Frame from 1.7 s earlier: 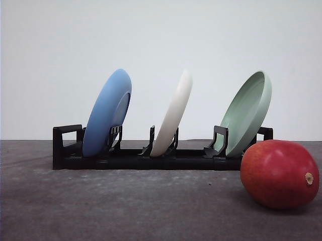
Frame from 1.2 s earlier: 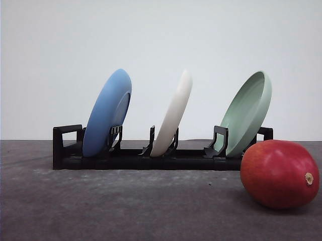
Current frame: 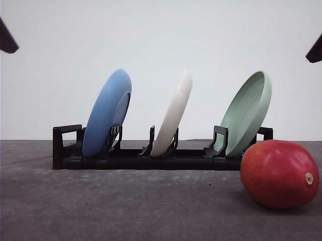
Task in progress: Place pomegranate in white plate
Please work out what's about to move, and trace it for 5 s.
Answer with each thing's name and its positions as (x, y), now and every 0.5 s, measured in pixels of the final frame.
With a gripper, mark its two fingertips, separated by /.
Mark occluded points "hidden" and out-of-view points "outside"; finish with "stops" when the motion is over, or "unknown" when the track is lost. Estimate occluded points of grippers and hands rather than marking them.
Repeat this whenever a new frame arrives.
white plate: (172, 113) (172, 113) (172, 113) (172, 113) (172, 113) (170, 113) (169, 103) (162, 59) (145, 31) (142, 84) (139, 137)
robot's left gripper: (24, 53)/(24, 53) (31, 42)/(43, 39) (105, 38)/(118, 34) (167, 78)/(183, 78) (184, 109)/(200, 110) (192, 110)/(192, 110) (190, 86)/(191, 86) (180, 26)/(181, 26) outside (87, 88)/(88, 88) (96, 176)/(96, 177)
robot's right gripper: (304, 55)/(304, 56) (292, 50)/(311, 59) (294, 41)/(314, 51) (296, 37)/(315, 47) stops

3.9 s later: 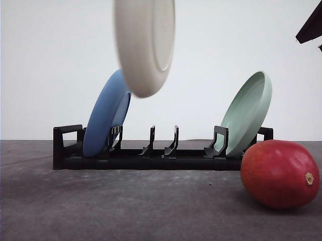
white plate: (145, 24) (142, 77) (140, 130) (139, 171) (144, 184) (144, 194) (143, 196) stops
red pomegranate: (280, 174) (280, 174) (280, 174) (280, 174) (280, 174) (280, 174) (280, 174) (280, 174) (280, 174) (283, 171) (285, 168)
robot's left gripper: outside (95, 65)/(95, 65) (86, 169)/(86, 170) (122, 202)/(121, 203) (148, 193)/(142, 213) (135, 168)/(134, 200) (71, 110)/(83, 106) (8, 84)/(28, 79) outside/(18, 72) stops
robot's right gripper: (296, 37)/(315, 47) (296, 36)/(315, 47) (296, 36)/(315, 47) (296, 36)/(315, 47) (296, 36)/(315, 47) (296, 36)/(315, 47) (295, 36)/(315, 47) (298, 43)/(319, 58) (274, 103)/(313, 122) (247, 148)/(293, 162) (249, 173)/(286, 183)

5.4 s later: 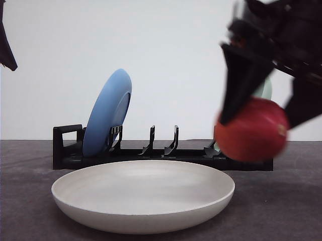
red pomegranate: (252, 130) (176, 153) (149, 169) (146, 169) (144, 167) stops
robot's left gripper: outside/(18, 73) outside/(18, 73) outside/(18, 73) outside/(18, 73) outside/(17, 72) outside/(6, 68) outside outside outside outside outside
robot's right gripper: (219, 125)/(250, 138) (145, 149)/(174, 158) (117, 168)/(154, 173) (160, 105)/(195, 119) (251, 93)/(282, 107) (280, 107)/(308, 118) (293, 110)/(294, 110) stops

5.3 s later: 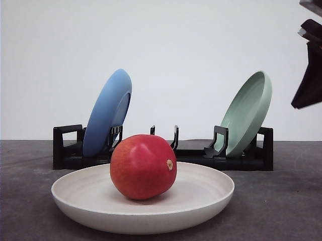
robot's right gripper: (291, 106)/(292, 107) outside outside outside stops

